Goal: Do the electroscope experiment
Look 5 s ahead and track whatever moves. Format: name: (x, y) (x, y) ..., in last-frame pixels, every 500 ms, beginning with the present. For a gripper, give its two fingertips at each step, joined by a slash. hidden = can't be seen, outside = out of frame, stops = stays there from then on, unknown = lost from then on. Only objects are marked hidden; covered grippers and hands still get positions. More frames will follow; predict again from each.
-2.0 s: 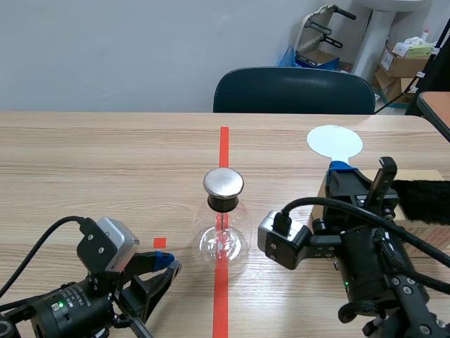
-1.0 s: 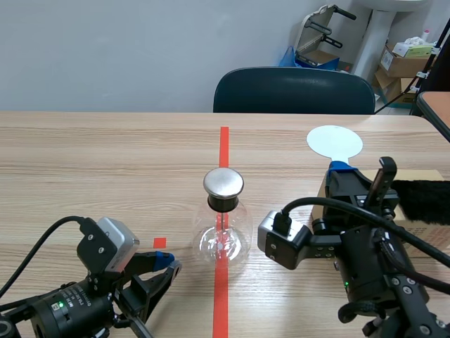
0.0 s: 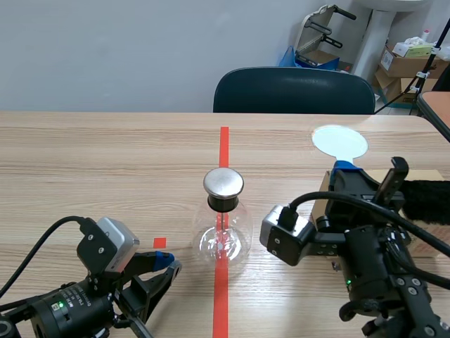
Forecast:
white paddle with red-taped handle: (342, 151) (385, 158) (387, 185) (378, 203) (377, 206) (374, 207) stops
robot's left gripper: (174, 260)/(177, 263) (169, 254)/(185, 270) (160, 251)/(190, 286) (140, 227)/(183, 276) (145, 245)/(191, 308) (133, 245)/(179, 298) (125, 225)/(171, 266) (125, 235)/(170, 273) (138, 238)/(183, 286) (154, 242)/(197, 304) (163, 241)/(208, 300)
robot's right gripper: (338, 174)/(339, 173) (390, 183)/(391, 182) (392, 223)/(392, 222) (385, 226)/(386, 225) (379, 235)/(380, 234) (379, 229)/(379, 229) (369, 253)/(390, 202) stops

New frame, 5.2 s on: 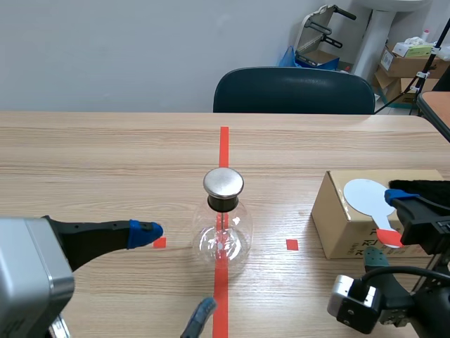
robot's left gripper: (162, 237)/(206, 293) (164, 233)/(208, 289) (167, 234)/(211, 291) (167, 234)/(211, 291) (167, 234)/(211, 291) (167, 234)/(211, 291) (167, 234)/(211, 291) (144, 209)/(186, 253) (96, 175)/(131, 193) (47, 139)/(93, 156) (31, 158)/(83, 178)
robot's right gripper: (370, 252)/(391, 201) (370, 252)/(391, 201) (370, 252)/(391, 201) (370, 252)/(391, 201) (370, 252)/(391, 201) (370, 252)/(391, 201) (370, 252)/(392, 201) (366, 263)/(388, 212) outside/(424, 291) (368, 246)/outside (299, 210)/(355, 136)

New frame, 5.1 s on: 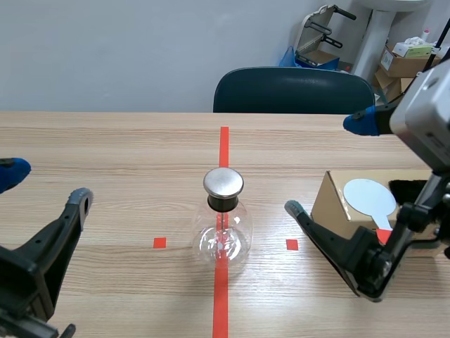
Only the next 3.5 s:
robot's left gripper: (32, 169)/(83, 190) (31, 164)/(84, 185) (31, 164)/(84, 185) (33, 171)/(84, 192) (33, 170)/(84, 190) (33, 170)/(84, 190) (33, 170)/(84, 190) (32, 160)/(85, 180)
robot's right gripper: (293, 211)/(345, 136) (283, 184)/(341, 123) (301, 172)/(366, 122) (304, 168)/(370, 120) (306, 168)/(373, 119) (367, 209)/(443, 152) (381, 219)/outside (381, 219)/outside

